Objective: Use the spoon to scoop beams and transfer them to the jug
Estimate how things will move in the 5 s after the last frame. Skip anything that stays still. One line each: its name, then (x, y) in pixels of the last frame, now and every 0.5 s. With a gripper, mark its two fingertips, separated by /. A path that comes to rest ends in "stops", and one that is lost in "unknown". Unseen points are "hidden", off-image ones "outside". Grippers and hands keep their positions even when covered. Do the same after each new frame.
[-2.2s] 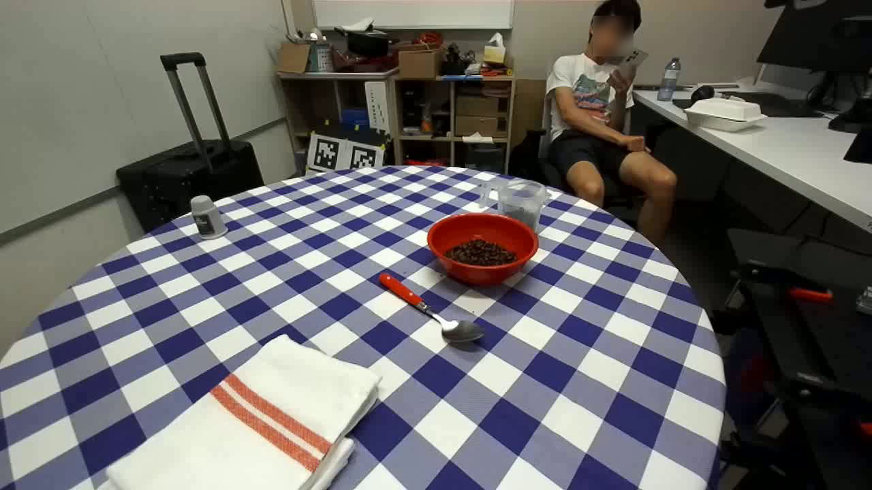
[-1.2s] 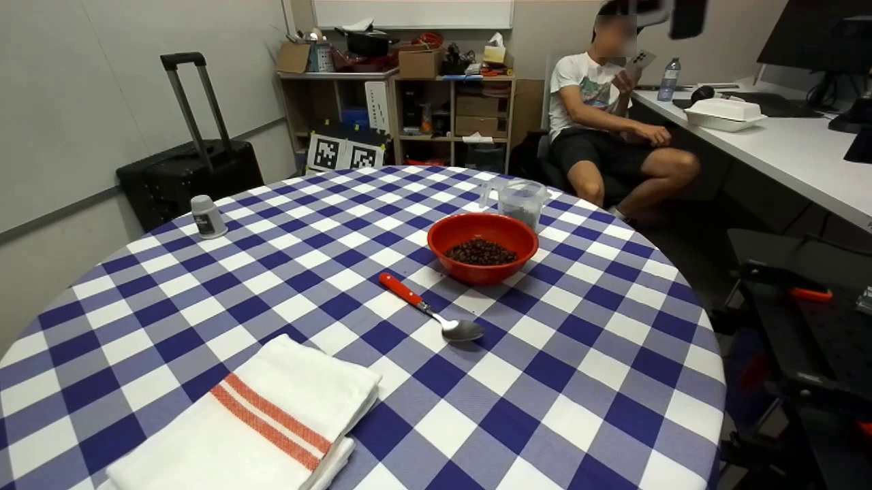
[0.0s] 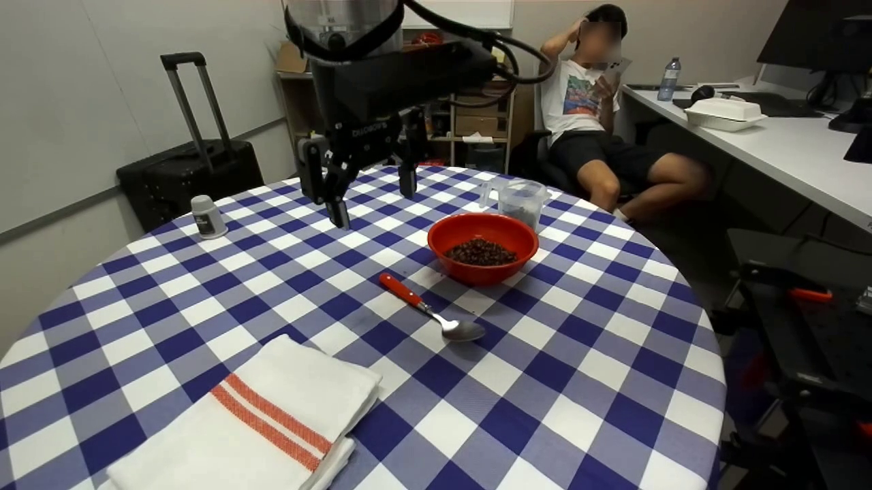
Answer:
spoon with red handle: (429, 309) (429, 309) (429, 309) (429, 309) (429, 309) (429, 309) (431, 310) (405, 273) (378, 226) (410, 200) (437, 170)
gripper: (405, 197)/(346, 226) (398, 218)/(344, 248) (412, 234)/(361, 263) (425, 244)/(375, 272) (431, 269)/(384, 302) (418, 282)/(389, 303) (409, 288)/(399, 295) (386, 269)/(375, 275) (353, 191)/(342, 194) (400, 170)/(390, 172) (426, 135)/(416, 136)

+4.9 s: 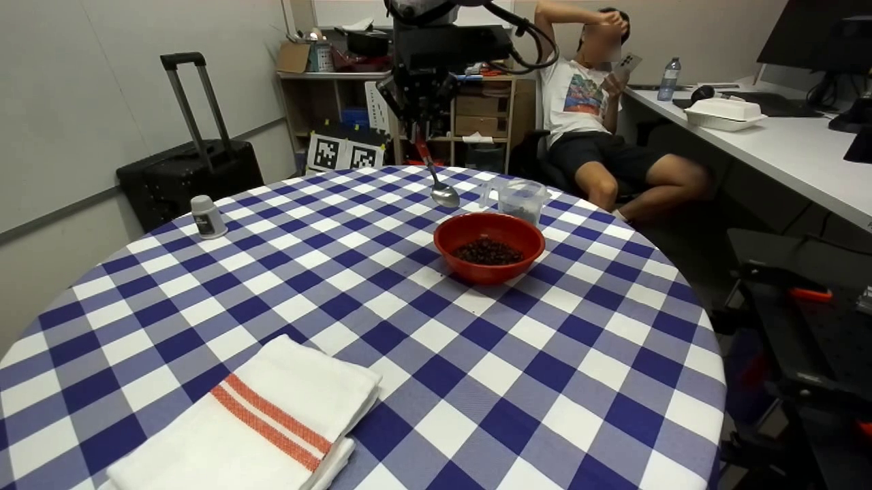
spoon with red handle: (435, 173) (464, 182) (476, 199) (474, 212) (471, 222) (468, 232) (458, 237) (447, 242) (436, 246) (451, 246) (465, 246)
red bowl of beans: (489, 246) (489, 246) (487, 244) (487, 244) (487, 246) (488, 249) (480, 252) (471, 257) (462, 261) (469, 260) (476, 259)
gripper: (423, 138)/(413, 140) (459, 150)/(450, 153) (470, 166)/(460, 168) (465, 186)/(455, 189) (465, 192)/(455, 196) (459, 206)/(449, 209) (451, 217)/(441, 220) (433, 229)/(423, 231) (429, 227)/(418, 230) (441, 224)/(431, 228) (453, 220)/(444, 224)

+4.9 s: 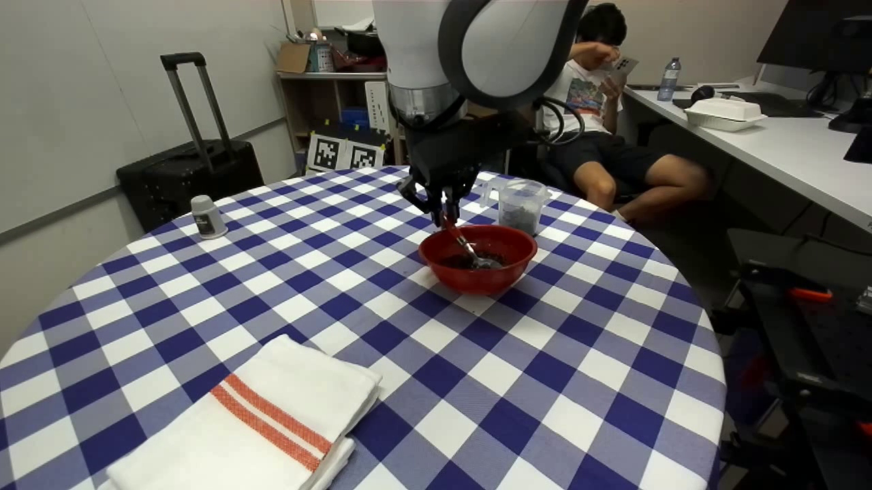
spoon with red handle: (465, 245) (465, 247) (463, 245) (455, 209) (461, 170) (480, 144) (506, 140) (520, 145) (521, 147) (518, 144) (515, 141)
gripper: (450, 221)/(441, 226) (455, 217)/(445, 221) (446, 216)/(435, 219) (444, 183)/(434, 185) (454, 143)/(443, 144) (477, 123)/(467, 124) (506, 121)/(497, 122) (522, 126)/(513, 127) (520, 129)/(511, 131) (518, 121)/(508, 122) (513, 111)/(504, 112)

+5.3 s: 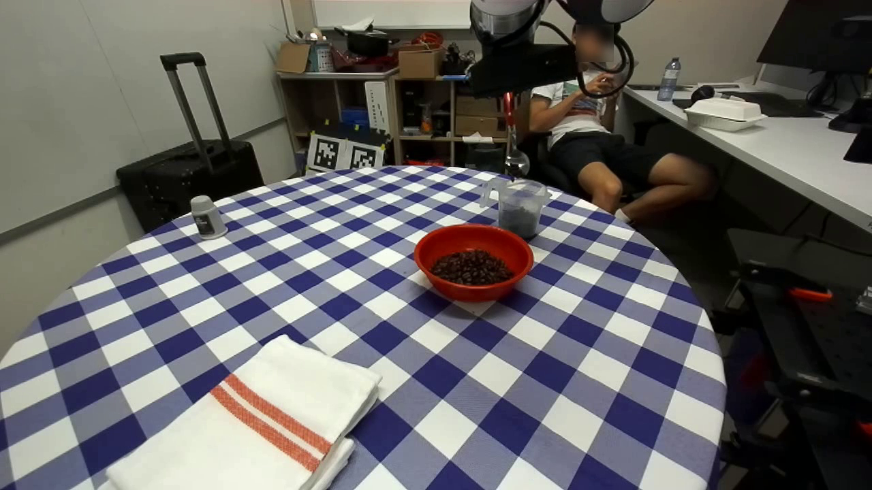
spoon with red handle: (514, 139) (523, 136) (523, 131) (532, 137) (546, 143) (564, 158) (581, 185) (592, 219) (598, 254) (601, 264) (601, 264)
gripper: (512, 104)/(502, 106) (522, 100)/(512, 102) (523, 88)/(513, 89) (534, 89)/(524, 91) (545, 106)/(534, 108) (572, 123)/(561, 124) (594, 169)/(583, 169) (614, 206)/(602, 206) (612, 240)/(601, 239) (622, 252)/(596, 250) (628, 234)/(573, 232)

